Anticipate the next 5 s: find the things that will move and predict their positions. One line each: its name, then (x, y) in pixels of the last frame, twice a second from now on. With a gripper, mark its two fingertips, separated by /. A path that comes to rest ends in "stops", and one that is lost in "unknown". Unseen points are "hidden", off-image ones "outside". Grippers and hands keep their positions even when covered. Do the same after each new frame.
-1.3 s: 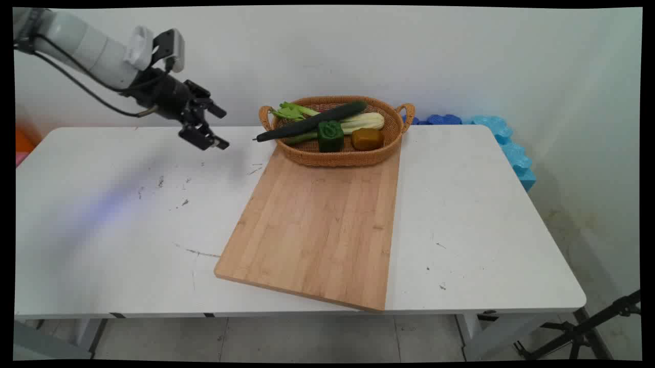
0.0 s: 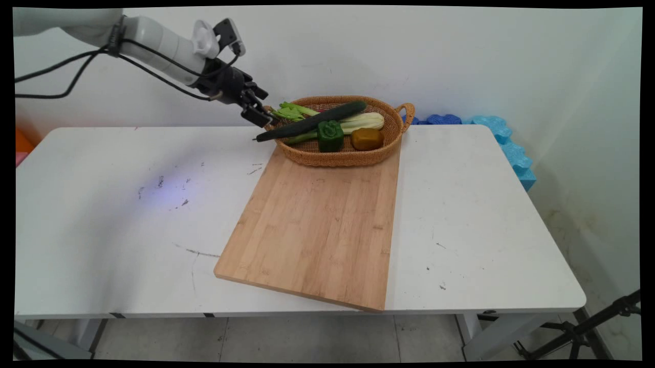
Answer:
black two-finger gripper: (271, 126)/(266, 95) (291, 125)/(283, 98) (304, 131)/(296, 105) (310, 133)/(303, 109) (310, 131)/(305, 113) (310, 129)/(307, 117) (310, 126)/(307, 115) (308, 121)/(306, 109) (307, 122)/(306, 110) (305, 126)/(307, 113) (300, 142)/(305, 127)

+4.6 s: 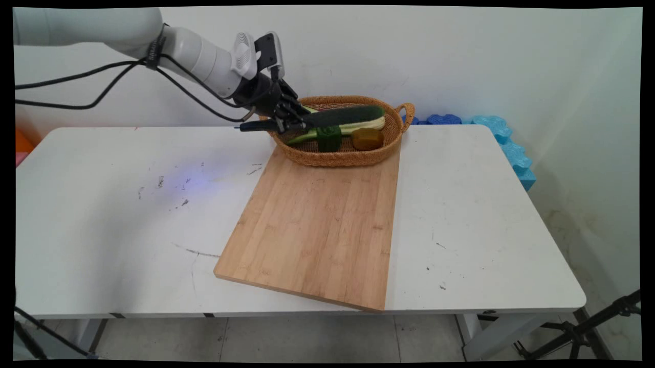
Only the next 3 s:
long dark green cucumber: (312, 120) (309, 138) (307, 156) (307, 169) (309, 181) (310, 187) (310, 190)
black two-finger gripper: (305, 127)/(307, 113) (299, 146)/(304, 131) (297, 163)/(301, 148) (299, 176)/(303, 161) (301, 187)/(306, 173) (300, 197)/(306, 171) (300, 203)/(306, 171)

